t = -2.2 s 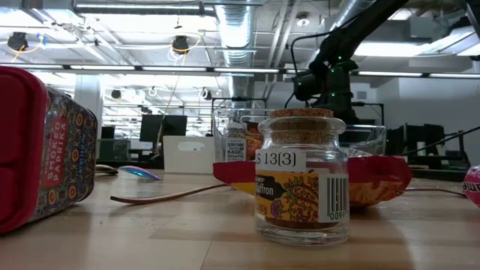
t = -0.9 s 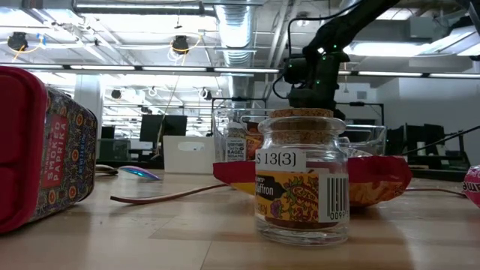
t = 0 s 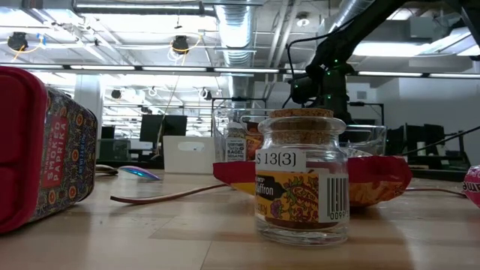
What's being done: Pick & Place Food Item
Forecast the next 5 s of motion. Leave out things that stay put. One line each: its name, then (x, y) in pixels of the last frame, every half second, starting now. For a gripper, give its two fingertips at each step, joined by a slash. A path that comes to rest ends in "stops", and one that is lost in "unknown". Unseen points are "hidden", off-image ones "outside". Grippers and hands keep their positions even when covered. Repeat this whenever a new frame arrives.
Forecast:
robot's right gripper: (334, 157)/(338, 158) (324, 142)/(327, 143) (312, 148)/(315, 149) (321, 123)/(325, 125) (377, 58)/(377, 64) (477, 61)/(470, 70) outside outside outside outside outside

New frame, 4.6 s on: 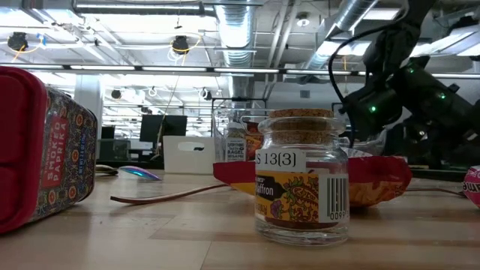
red and yellow snack bag: hidden hidden hidden hidden (437, 82) (344, 62) (329, 89) (335, 118) (339, 127) (343, 137) (347, 145)
robot's right gripper: outside outside outside outside (435, 39)/(435, 39) (343, 32)/(343, 32) (325, 60)/(325, 60) (334, 89)/(334, 89) (334, 98)/(334, 99) (339, 98)/(343, 111) (334, 68)/(335, 82)

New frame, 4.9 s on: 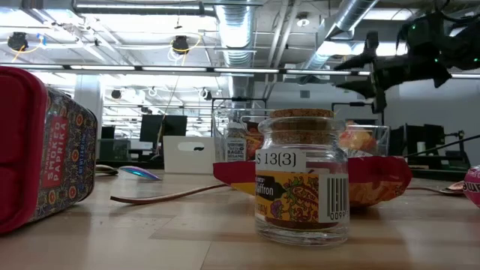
robot's right gripper: (333, 70)/(334, 85) (354, 97)/(354, 98) (388, 134)/(388, 134) (384, 145)/(384, 145) (371, 155)/(371, 155) (364, 155)/(364, 155) (378, 129)/(378, 129) (368, 35)/(368, 35) outside outside outside

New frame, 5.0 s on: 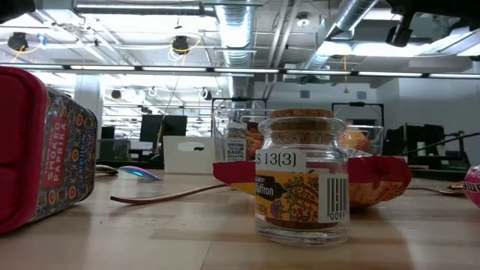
spice bottle with gold cap: hidden hidden hidden hidden (6, 69) (89, 41) (156, 35) (160, 33) (164, 28) (165, 23) (166, 20)
robot's left gripper: outside outside outside outside outside (92, 73)/(92, 45) (149, 65)/(153, 44) (152, 64)/(157, 45) (153, 61)/(158, 41) (160, 54)/(164, 31) (162, 52)/(165, 28)
robot's right gripper: outside outside outside outside outside outside outside outside/(216, 14) outside/(199, 10) outside/(195, 11) outside/(185, 16)

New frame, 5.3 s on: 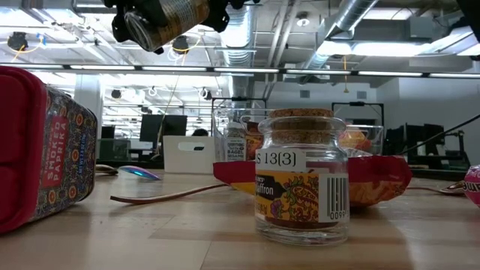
spice bottle with gold cap: (167, 19) (167, 18) (193, 36) (219, 53) (255, 79) (284, 105) (281, 122) (282, 128) hidden hidden hidden
robot's left gripper: (162, 51)/(165, 28) (163, 51)/(165, 27) (160, 54)/(165, 24) (107, 64)/(106, 32) (98, 73)/(99, 46) (104, 79)/(106, 52) (103, 79)/(107, 52) (103, 79)/(107, 52) (103, 79)/(107, 52) (106, 77)/(111, 49) (107, 77)/(112, 49)
robot's right gripper: outside/(182, 16) outside/(183, 12) outside/(185, 13) (217, 21)/(214, 42) (273, 59)/(268, 71) (281, 96)/(279, 104) (276, 112)/(275, 118) (276, 116)/(276, 121) (273, 116)/(273, 120) (274, 116)/(270, 119) (273, 117)/(268, 119)

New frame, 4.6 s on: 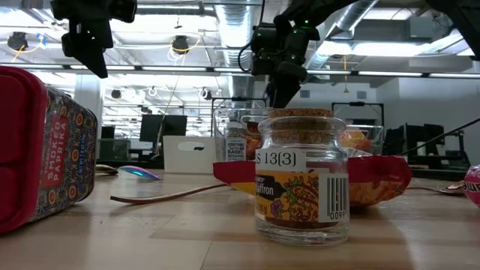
robot's left gripper: (106, 77)/(111, 49) (107, 77)/(112, 49) (105, 76)/(109, 46) (106, 75)/(111, 45) (105, 75)/(109, 44) (105, 75)/(109, 43) (105, 75)/(109, 43) (134, 56)/(133, 18) (186, 13)/outside outside (165, 19)/outside
robot's right gripper: (274, 116)/(270, 119) (277, 123)/(272, 125) (282, 131)/(274, 132) (282, 132)/(267, 130) (282, 132)/(268, 130) (276, 126)/(263, 125) (269, 100)/(264, 103) (278, 40)/(273, 70) outside/(271, 5) outside outside

